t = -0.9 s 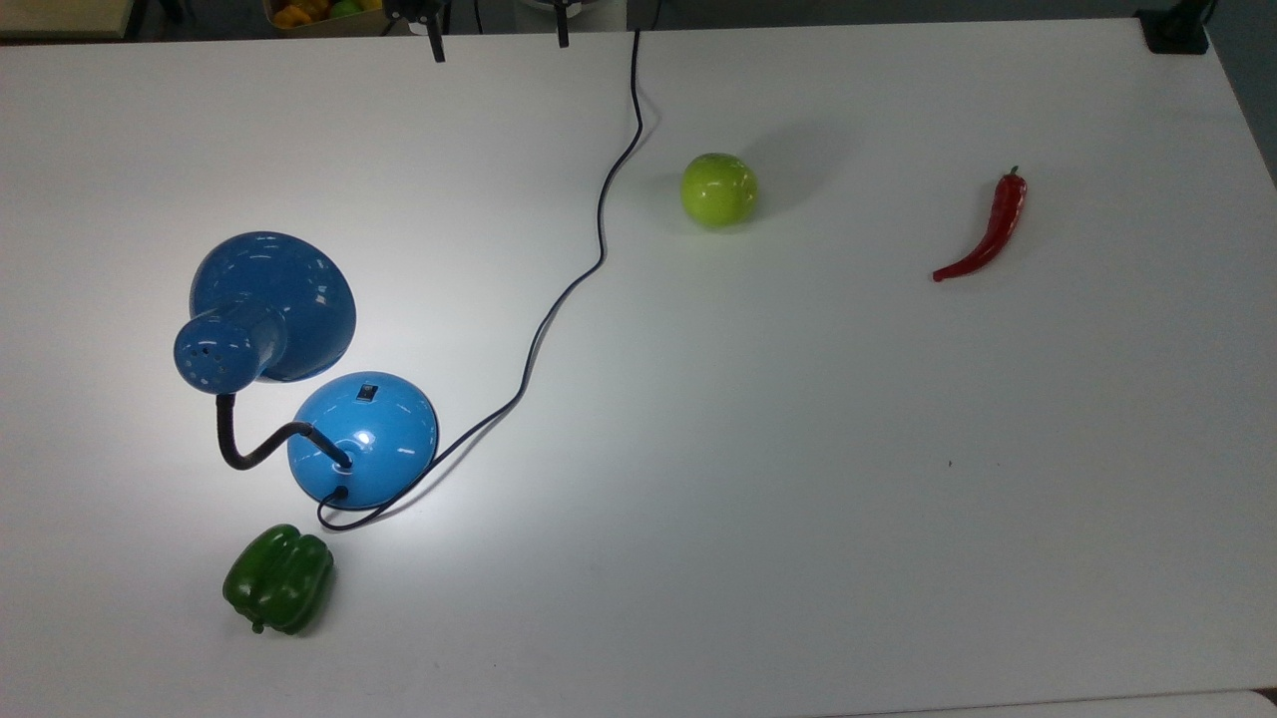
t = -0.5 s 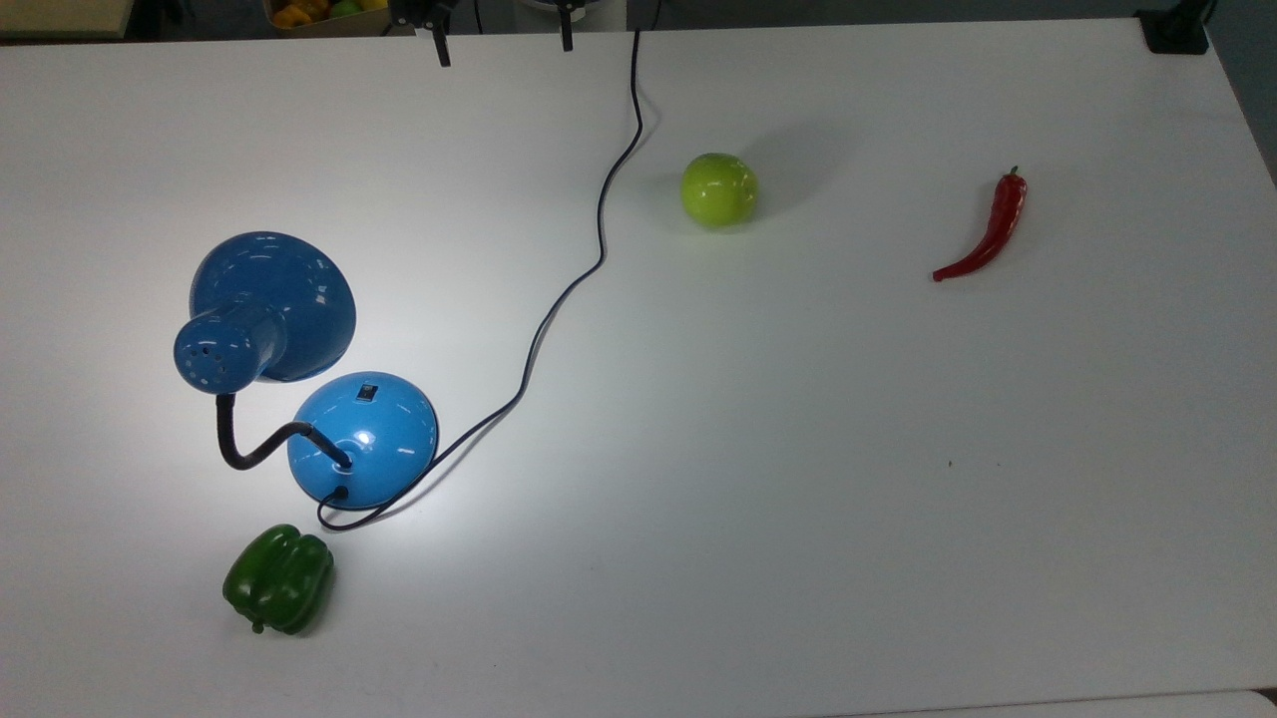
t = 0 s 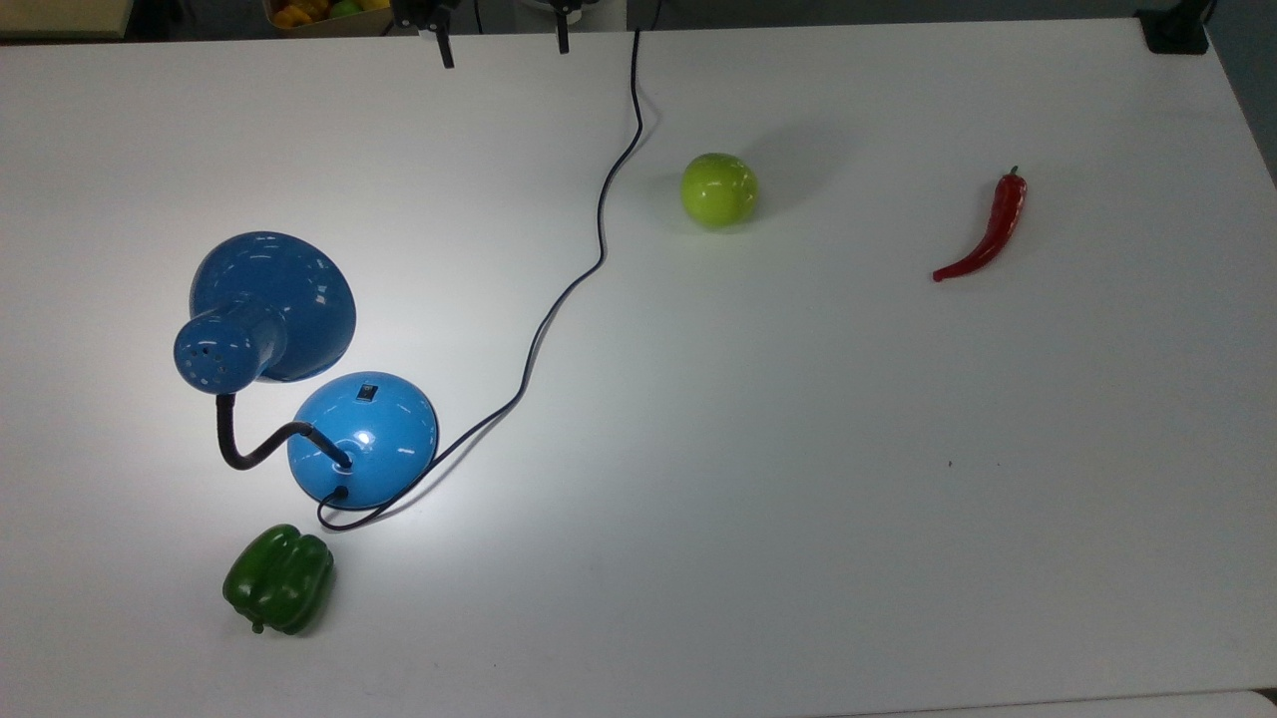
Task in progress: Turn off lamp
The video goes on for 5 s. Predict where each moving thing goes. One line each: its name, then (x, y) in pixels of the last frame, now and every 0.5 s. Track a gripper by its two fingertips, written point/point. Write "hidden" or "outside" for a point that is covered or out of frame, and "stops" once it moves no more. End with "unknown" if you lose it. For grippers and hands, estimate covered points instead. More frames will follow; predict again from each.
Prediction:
gripper: (451, 57)/(555, 43) (502, 63)/(519, 61) (514, 62)/(515, 62) (441, 76)/(443, 76) (410, 161)/(411, 161) (380, 254)/(380, 254) (365, 324)/(365, 324) (365, 361)/(366, 361) (364, 383)/(365, 383) stops

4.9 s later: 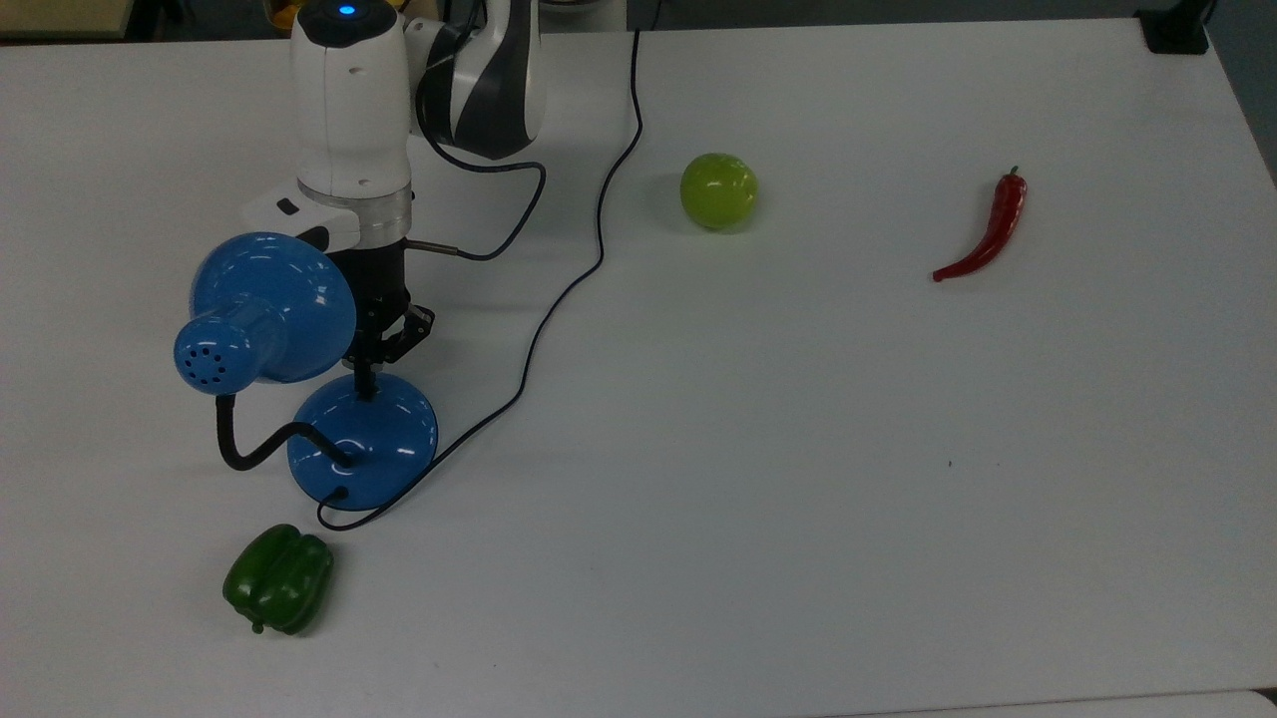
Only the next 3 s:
gripper: (367, 388)/(368, 388) (371, 379)/(372, 379) (381, 257)/(397, 258) (345, 114)/(436, 119) (378, 20)/(480, 33) (487, 21)/(596, 24) unknown

